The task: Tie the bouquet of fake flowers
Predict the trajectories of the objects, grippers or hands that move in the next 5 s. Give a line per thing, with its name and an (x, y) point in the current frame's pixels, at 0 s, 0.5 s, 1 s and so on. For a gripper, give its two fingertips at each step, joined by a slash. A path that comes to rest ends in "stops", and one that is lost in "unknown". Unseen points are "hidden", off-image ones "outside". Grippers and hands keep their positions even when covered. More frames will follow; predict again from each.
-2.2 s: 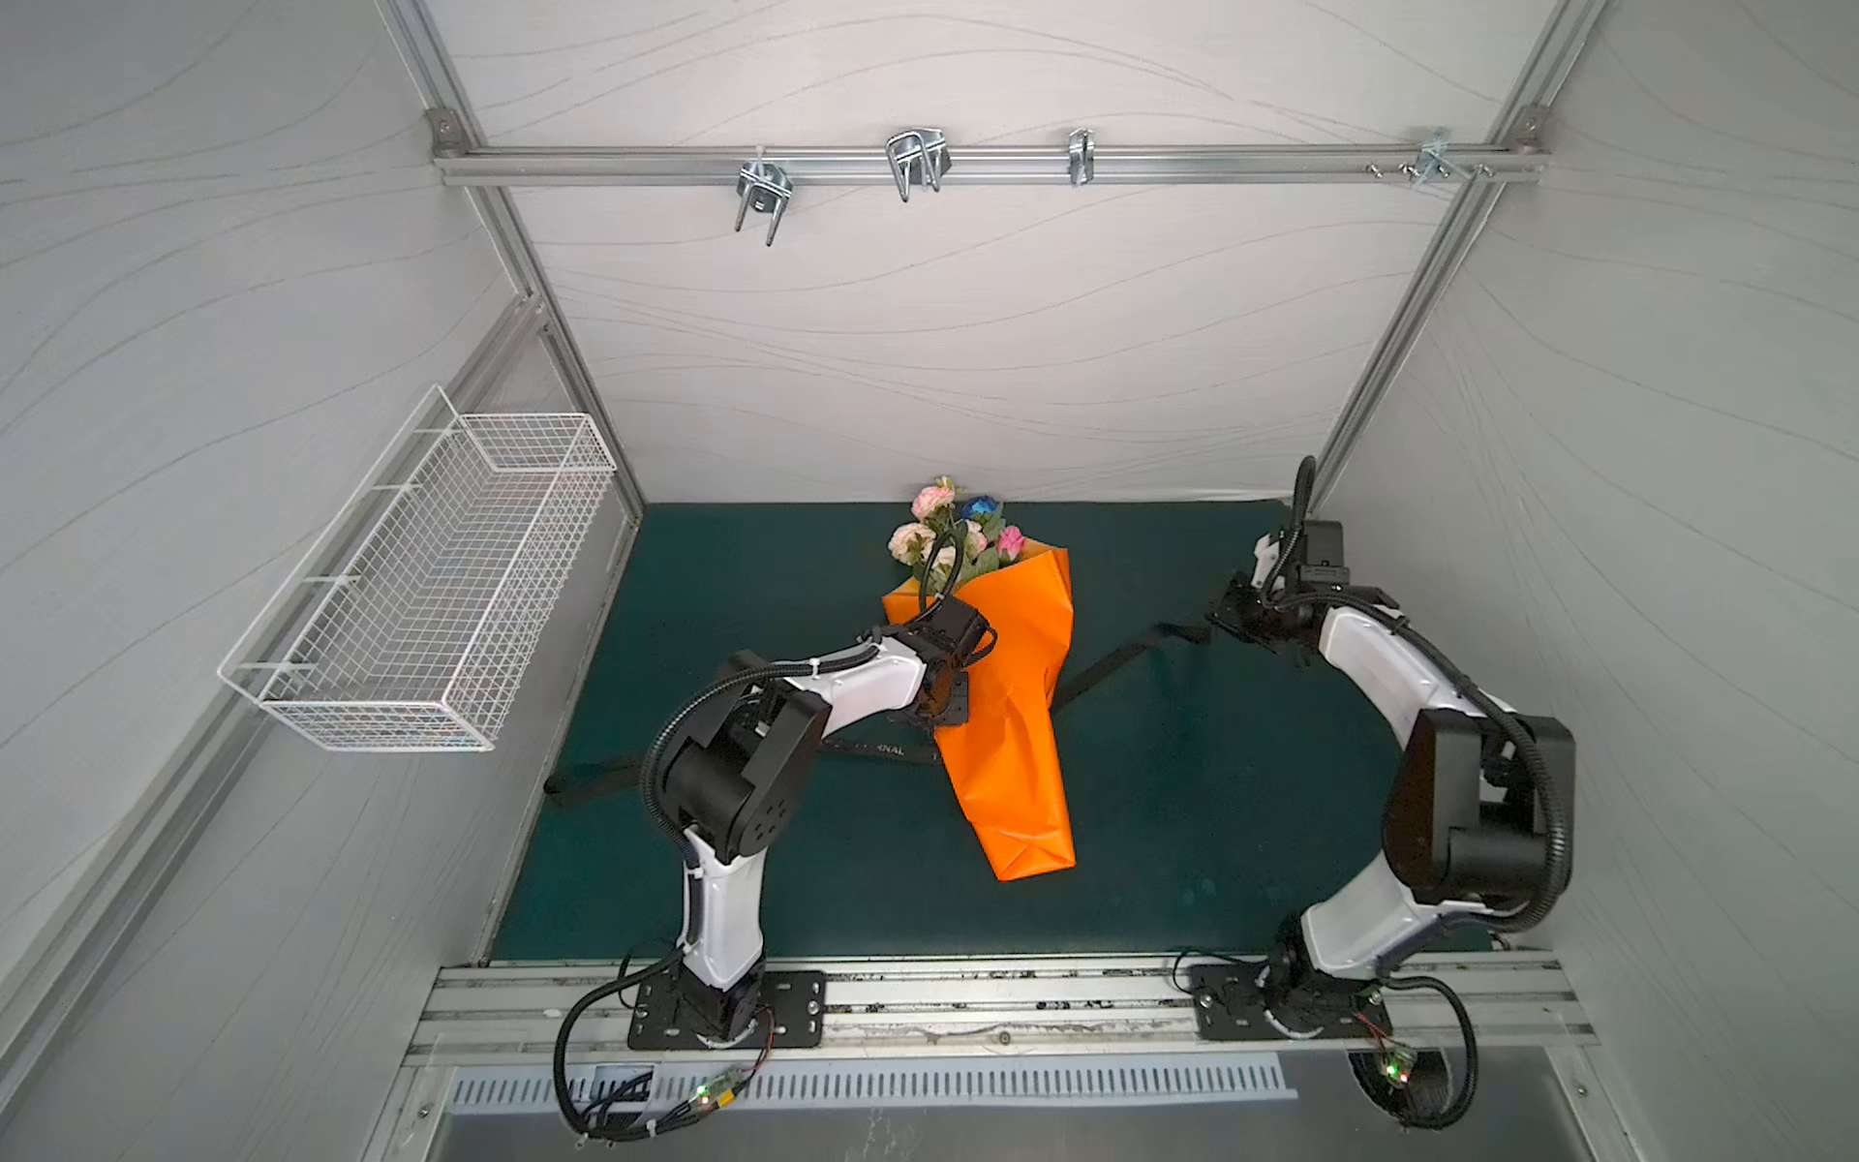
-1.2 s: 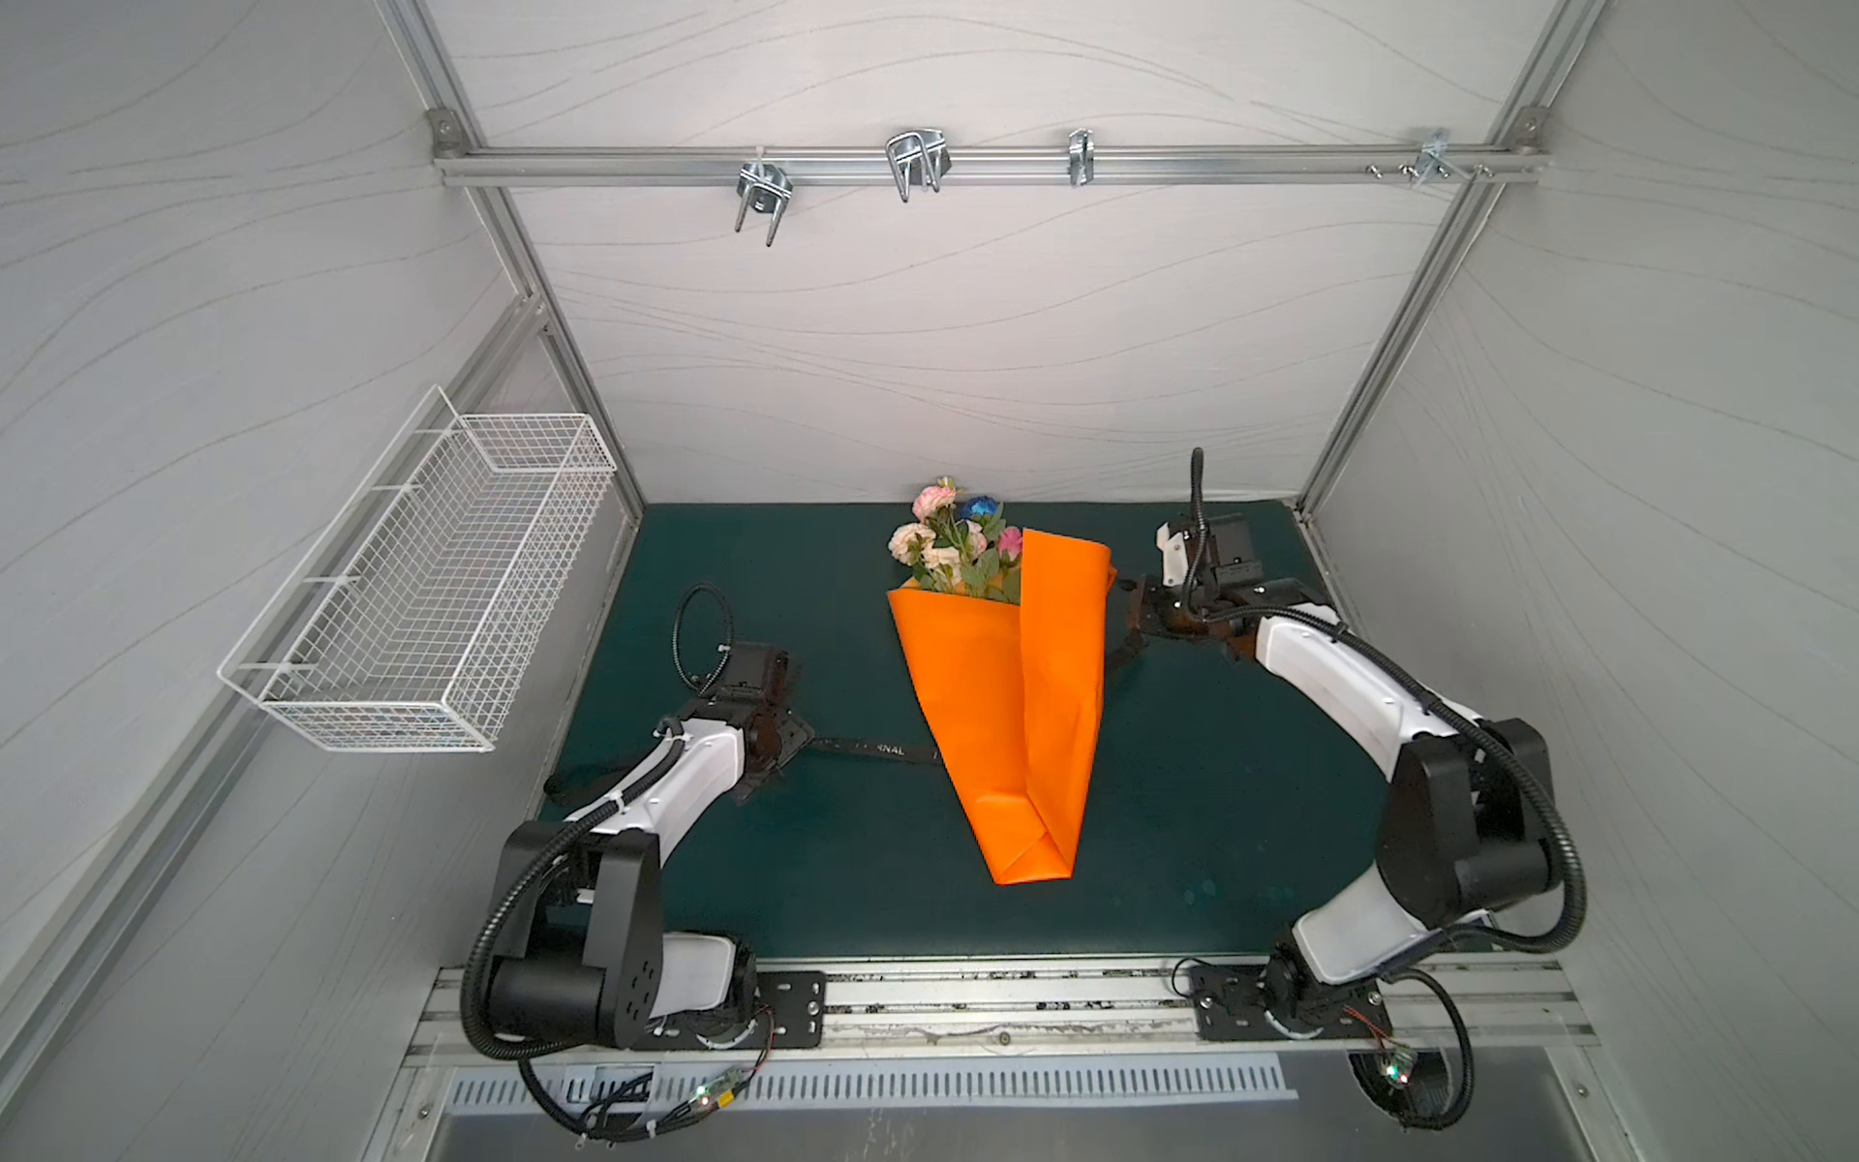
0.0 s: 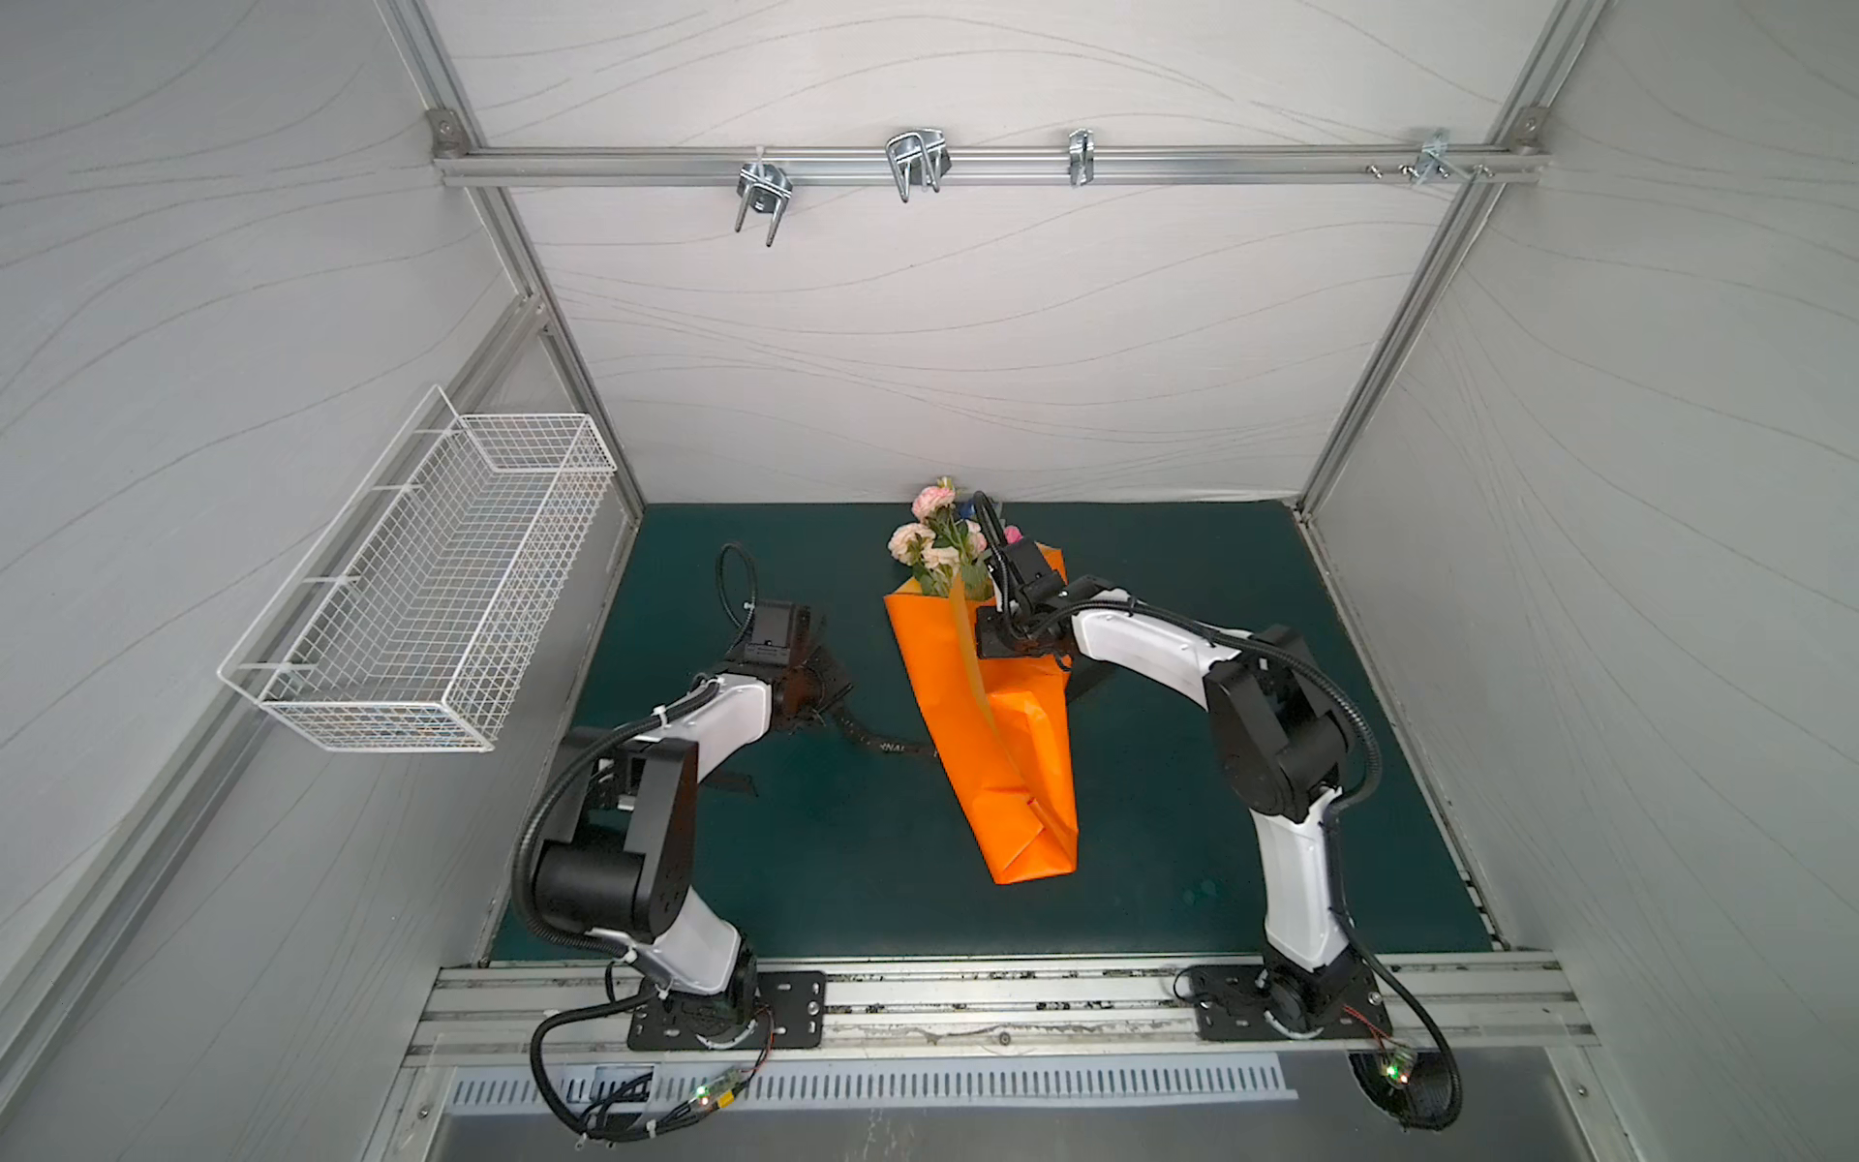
black ribbon: (895, 744) (895, 744) (899, 744) (905, 744) (928, 739) (933, 738) (929, 738) (934, 737) (946, 735) stops
robot's left gripper: (821, 697)/(847, 677) (898, 651)/(955, 622) (942, 668)/(993, 654) (967, 666)/(967, 666) (962, 670)/(963, 669) (970, 669)/(970, 669) (967, 674)/(967, 674) (956, 685)/(956, 685) (912, 704)/(959, 697) (868, 681)/(934, 668) (745, 707)/(803, 672)
robot's right gripper: (991, 633)/(991, 633) (995, 630)/(995, 630) (995, 627)/(996, 627) (1031, 612)/(1032, 612) (1193, 632)/(1223, 643) (1100, 661)/(1139, 673) (1043, 709)/(1086, 714) (1050, 679)/(1099, 681) (1120, 634)/(1169, 644) (1244, 649)/(1281, 666) (1220, 656)/(1256, 670)

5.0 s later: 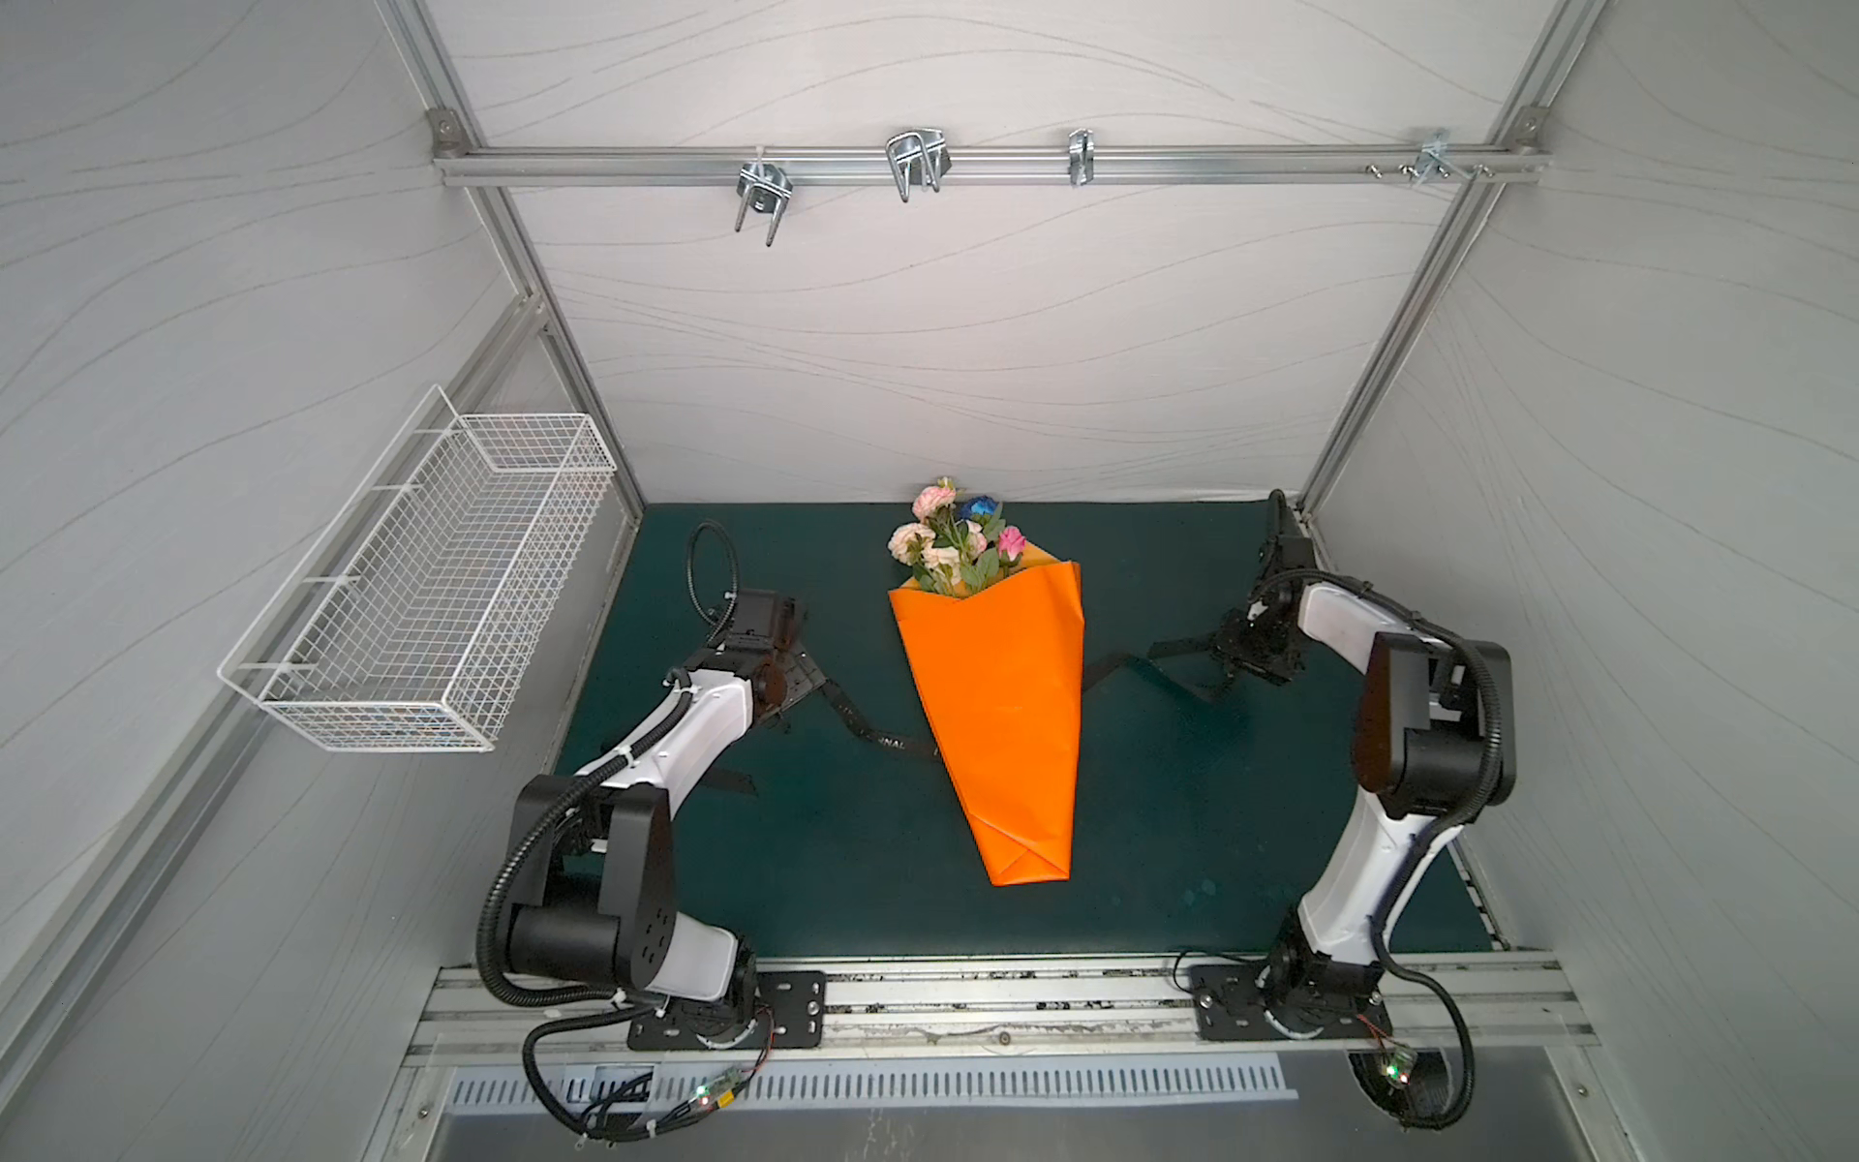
black ribbon: (953, 732) (953, 732) (953, 732) (954, 732) (959, 729) (966, 725) (976, 718) (1003, 701) (1017, 679) stops
robot's left gripper: (740, 711)/(796, 676) (704, 798)/(756, 749) (703, 801)/(734, 766) (721, 767)/(721, 767) (778, 683)/(778, 683) (814, 653)/(815, 653) (821, 622)/(821, 622) (823, 568)/(824, 568) (804, 473)/(804, 472) (810, 489)/(811, 489) (765, 577)/(765, 576)
robot's right gripper: (1219, 656)/(1255, 670) (1212, 661)/(1243, 674) (1209, 656)/(1239, 668) (1218, 654)/(1251, 666) (1223, 624)/(1259, 633) (1215, 642)/(1248, 650) (1238, 636)/(1238, 636) (1346, 565)/(1347, 566) (1327, 519)/(1327, 519) (1276, 454)/(1277, 454) (1300, 450)/(1301, 450)

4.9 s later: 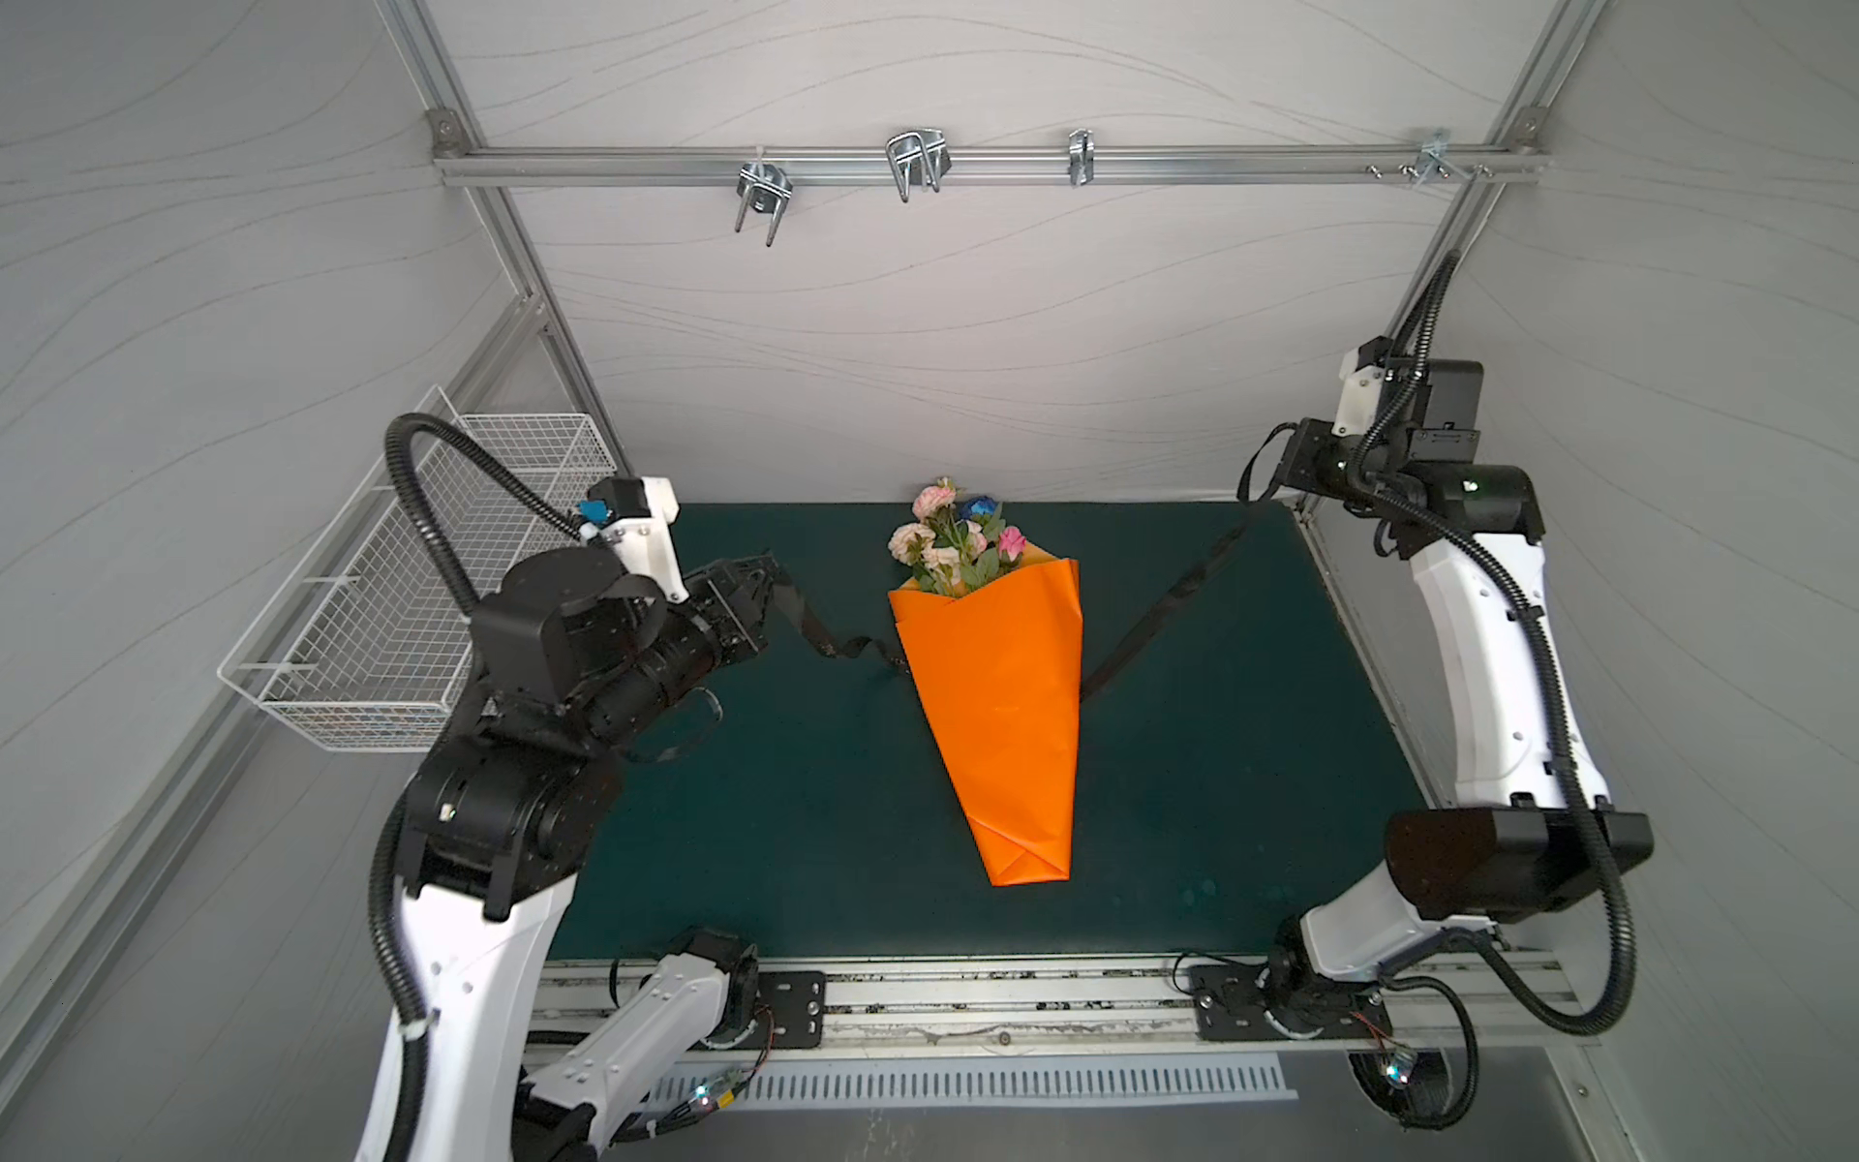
black ribbon: (1017, 680) (1025, 683) (1034, 686) (1034, 700) (1022, 697) (982, 686) (935, 645) (924, 715) (941, 726) stops
robot's left gripper: (772, 564)/(772, 564) (729, 616)/(729, 616) (750, 701)/(751, 701) (730, 737)/(731, 737) (768, 584)/(768, 584) (818, 523)/(819, 523) (876, 530)/(876, 530) (900, 558)/(900, 558) (921, 587)/(921, 587) (906, 572)/(906, 572) (884, 552)/(884, 551)
robot's right gripper: (1297, 445)/(1297, 445) (1341, 457)/(1341, 457) (1341, 465)/(1341, 465) (1347, 494)/(1347, 494) (1328, 500)/(1329, 500) (1100, 461)/(1101, 461) (849, 573)/(849, 573) (836, 703)/(836, 703) (900, 662)/(922, 659) (1007, 647)/(1040, 639) (846, 746)/(871, 708)

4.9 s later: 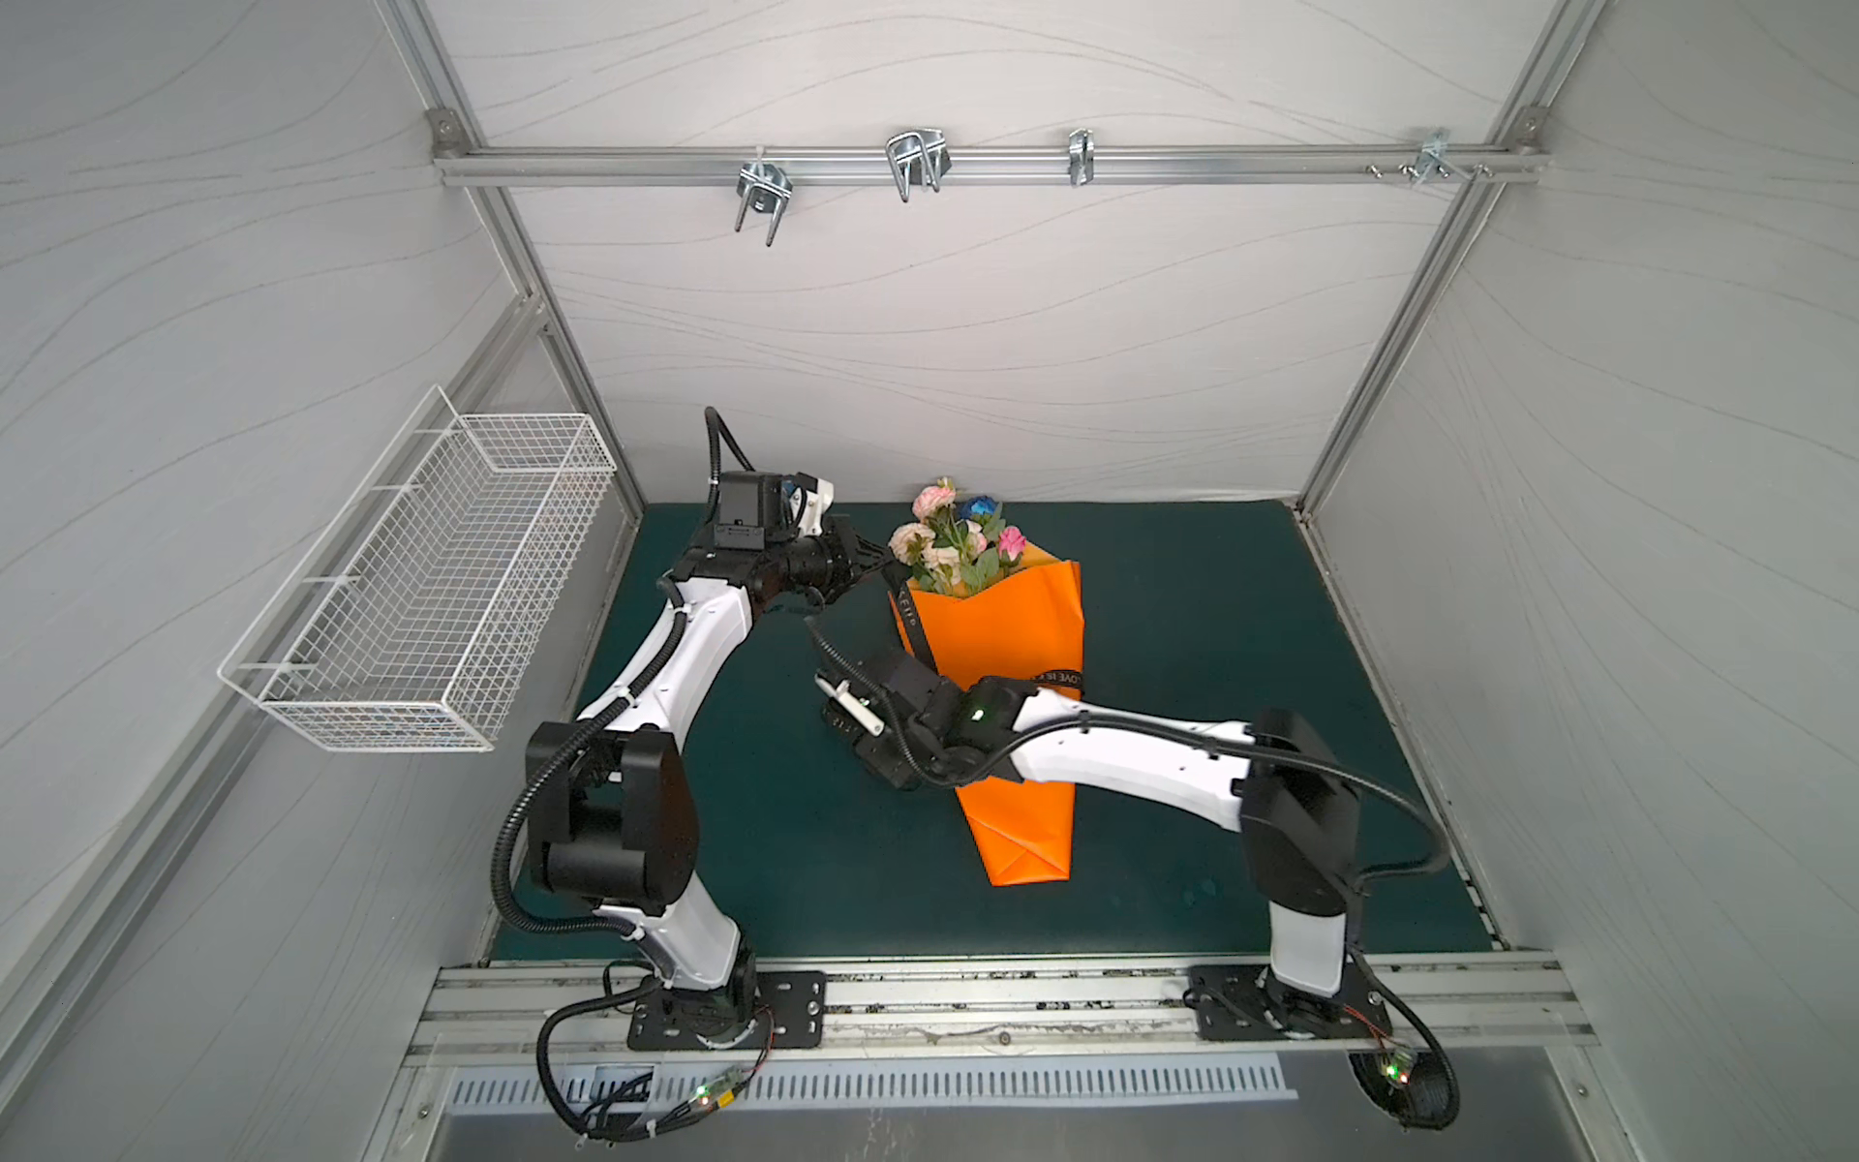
robot's left gripper: (887, 555)/(887, 555) (883, 558)/(883, 558) (884, 558)/(884, 558) (883, 558)/(883, 558) (877, 567)/(877, 567) (863, 539)/(863, 539) (854, 525)/(854, 524) (820, 618)/(820, 618) (768, 818)/(795, 779) (848, 695)/(898, 676) (918, 680)/(963, 687)
robot's right gripper: (858, 734)/(881, 704) (821, 735)/(847, 688) (825, 713)/(829, 705) (833, 698)/(833, 698) (918, 680)/(919, 680) (1004, 750)/(1004, 750) (982, 741)/(982, 741) (976, 728)/(976, 728) (981, 728)/(981, 728) (983, 719)/(983, 719) (995, 721)/(995, 721)

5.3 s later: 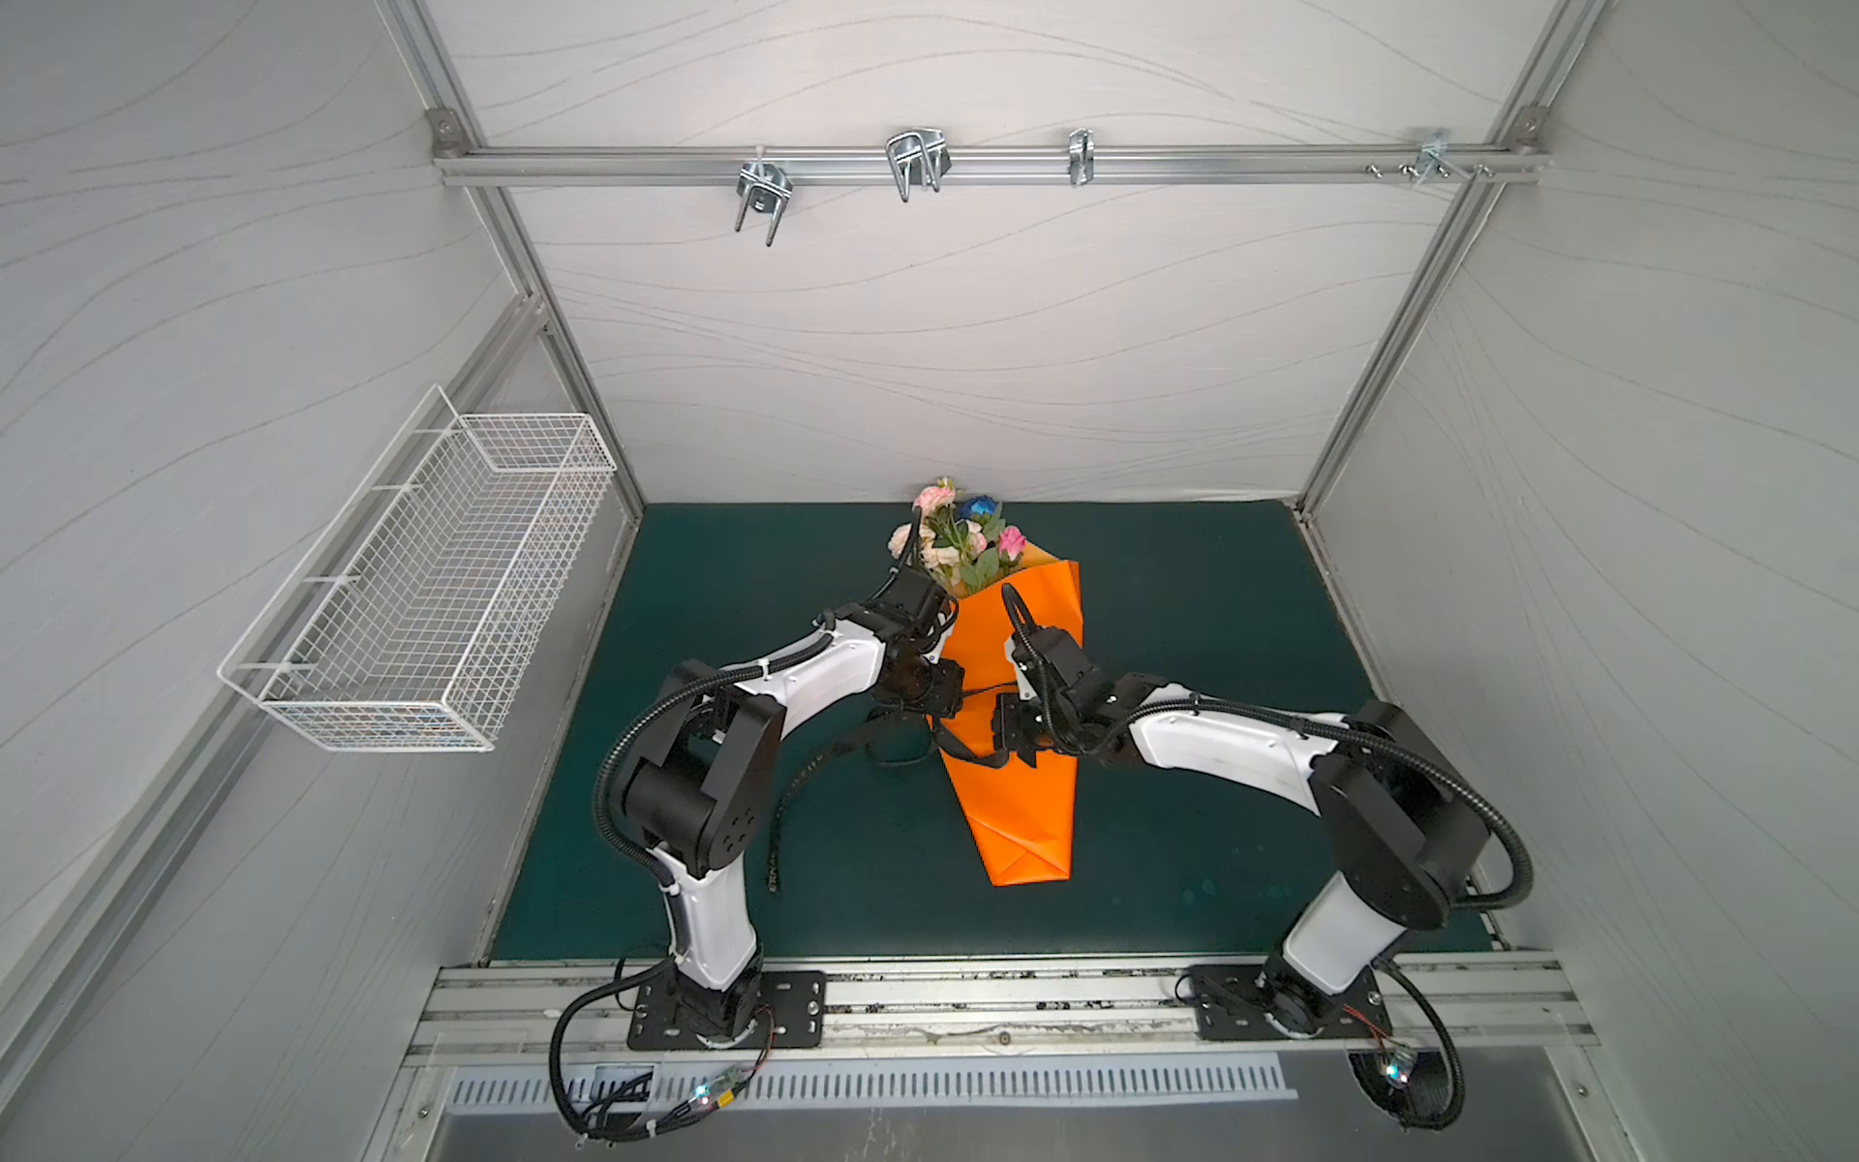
robot's left gripper: (927, 698)/(962, 705) (947, 708)/(947, 708) (955, 688)/(955, 688) (966, 685)/(966, 685) (968, 689)/(968, 689) (973, 697)/(973, 697) (979, 713)/(979, 713) (984, 717)/(984, 717) (978, 724)/(979, 724) (975, 724)/(982, 725) (910, 718)/(959, 723)
robot's right gripper: (994, 723)/(994, 723) (985, 721)/(985, 721) (973, 718)/(974, 718) (954, 656)/(957, 656) (963, 697)/(987, 695) (989, 710)/(1018, 709) (1017, 609)/(1040, 605) (983, 661)/(1007, 652) (977, 683)/(1002, 672) (987, 690)/(989, 690) (990, 650)/(990, 650)

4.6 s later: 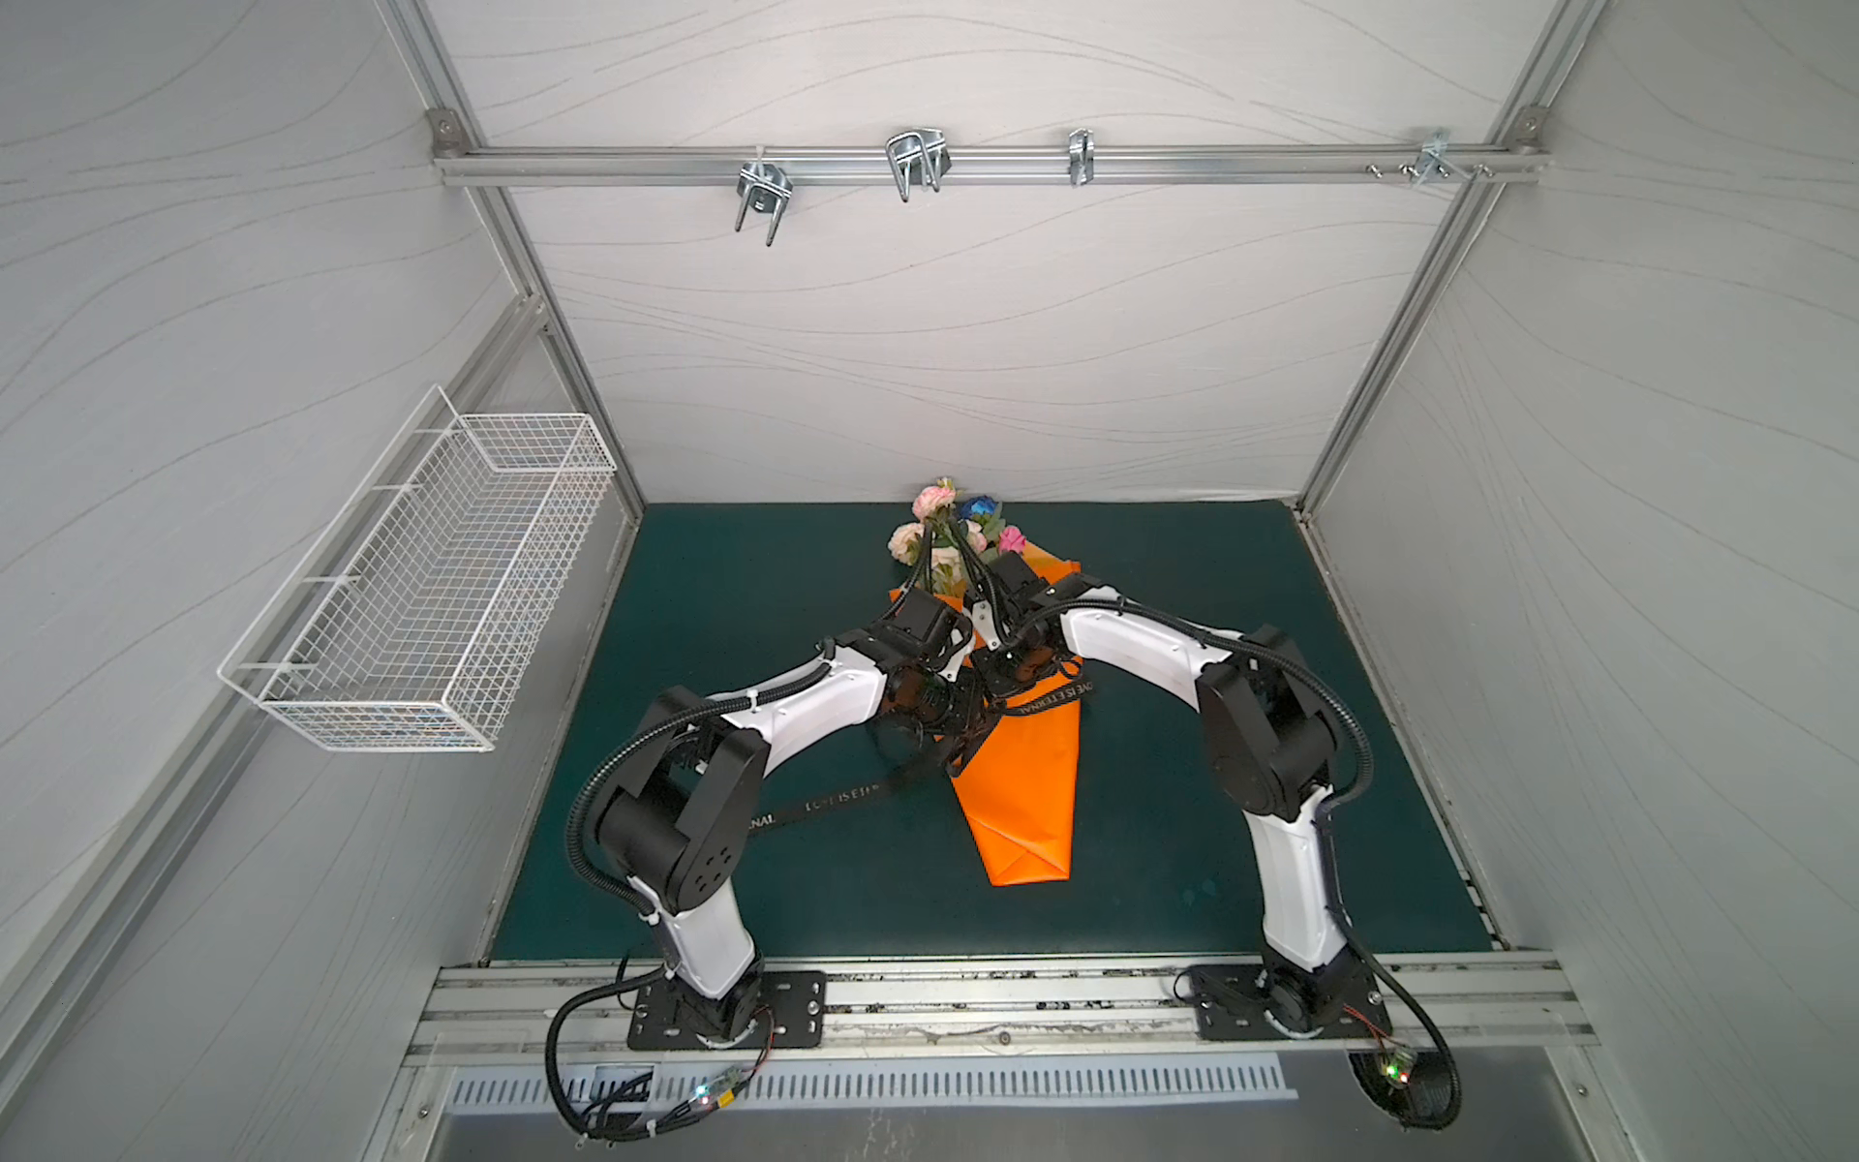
black ribbon: (938, 747) (943, 740) (948, 734) (952, 727) (966, 711) (983, 689) (987, 705) stops
robot's left gripper: (965, 721)/(990, 723) (893, 737)/(944, 742) (889, 762)/(935, 781) (907, 747)/(923, 754) (911, 735)/(911, 735) (908, 720)/(908, 720) (877, 751)/(877, 751) (840, 758)/(840, 758) (816, 717)/(817, 717) (776, 716)/(777, 715) (724, 724)/(724, 723)
robot's right gripper: (988, 688)/(988, 688) (990, 646)/(990, 646) (991, 648)/(992, 648) (995, 649)/(995, 649) (1039, 609)/(1039, 609) (1190, 603)/(1190, 603) (1226, 661)/(1226, 661) (1262, 679)/(1262, 679) (1262, 671)/(1262, 672) (1309, 680)/(1309, 680) (1326, 707)/(1326, 707)

